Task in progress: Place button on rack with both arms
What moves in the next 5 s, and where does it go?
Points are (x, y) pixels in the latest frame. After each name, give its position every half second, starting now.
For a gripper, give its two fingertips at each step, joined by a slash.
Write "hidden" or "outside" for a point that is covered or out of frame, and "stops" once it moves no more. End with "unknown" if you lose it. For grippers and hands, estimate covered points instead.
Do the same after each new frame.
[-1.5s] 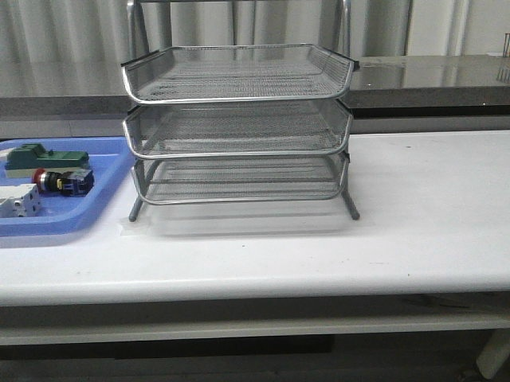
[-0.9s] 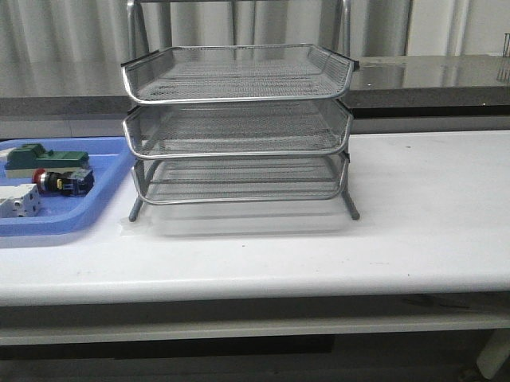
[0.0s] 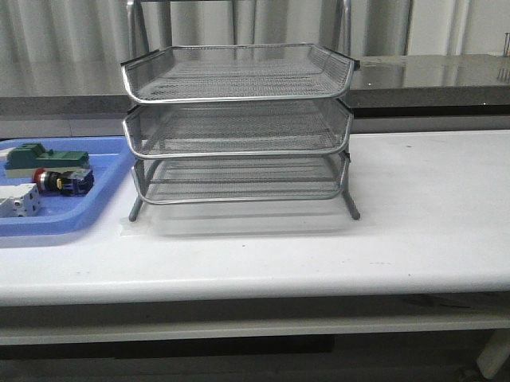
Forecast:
silver mesh tray: (237, 129) (237, 129) (237, 129) (237, 129) (237, 129) (237, 129) (237, 129) (236, 128) (235, 136) (234, 155) (233, 167)
robot's right gripper: outside outside outside (478, 62)/outside (367, 103)/(392, 132) (334, 128)/(355, 153) (319, 133)/(337, 157) (326, 141)/(331, 148) (326, 165)/(332, 173) (352, 197)/(360, 206) (356, 185)/(384, 218)

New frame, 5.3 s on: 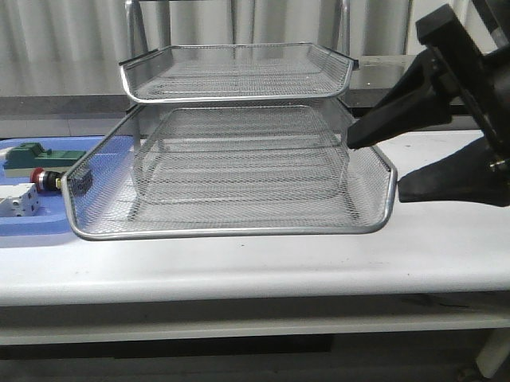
robot's right gripper: (356, 145)/(395, 190) (446, 180)/(497, 211) outside outside outside outside outside outside outside stops

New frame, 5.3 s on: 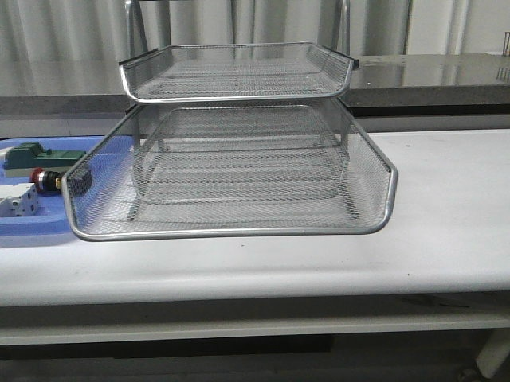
red-capped push button: (63, 181) (63, 181) (63, 181) (62, 181) (60, 181) (58, 181) (57, 181) (55, 181) (61, 121) (43, 50) (19, 4)
robot's left gripper: outside outside outside/(12, 93) (38, 106)/(53, 128) (61, 147)/(72, 169) (65, 166)/(75, 190) (65, 174)/(73, 195) (64, 180)/(69, 192) (67, 118)/(77, 128) (46, 49)/(61, 57) (13, 1)/(32, 4)

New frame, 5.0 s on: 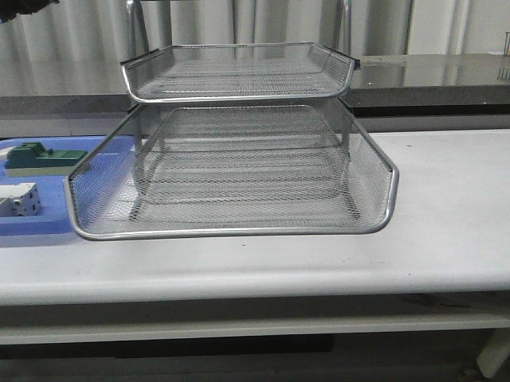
red-capped push button: (19, 4) (134, 21) (210, 84) (224, 148) (228, 161) stops
robot's left gripper: (13, 1)/(32, 4) outside (243, 122)/(260, 128) (240, 163)/(256, 172) (240, 162)/(256, 171) (236, 158)/(262, 173) (245, 127)/(273, 140) (186, 18)/(216, 21) outside/(19, 36) outside outside

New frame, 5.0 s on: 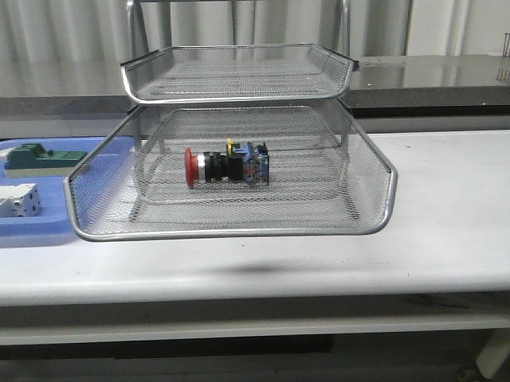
red-capped push button: (227, 165) (227, 165) (227, 165) (227, 165) (227, 165) (227, 165) (227, 165) (227, 165) (227, 165) (228, 163) (231, 150)
silver mesh tray: (233, 169) (233, 169) (233, 169) (233, 169) (233, 169) (233, 169) (233, 169) (233, 169) (233, 169) (234, 168) (235, 156)
robot's right gripper: outside outside outside outside outside outside (472, 167)/(472, 167) (346, 268)/(346, 268) (283, 305)/(283, 305) (250, 283)/(250, 283) (248, 252)/(248, 252)

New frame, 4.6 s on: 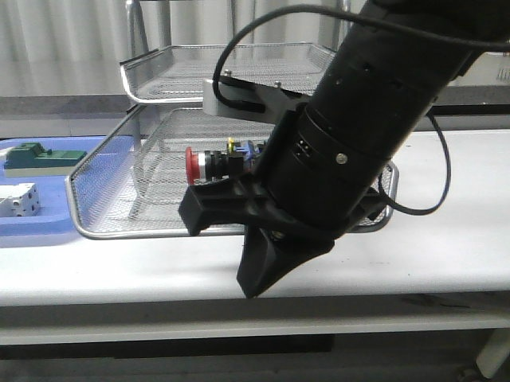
red-capped push button: (229, 163) (231, 146) (233, 132) (233, 125) (233, 118) stops
silver mesh tray: (234, 168) (235, 153) (236, 140) (236, 134) (237, 127) stops
robot's right gripper: (247, 286)/(247, 286) (255, 242)/(255, 242) (302, 195)/(302, 195) (304, 180)/(304, 180) (293, 154)/(293, 154) (304, 135)/(304, 135) (398, 58)/(398, 58) outside outside outside outside

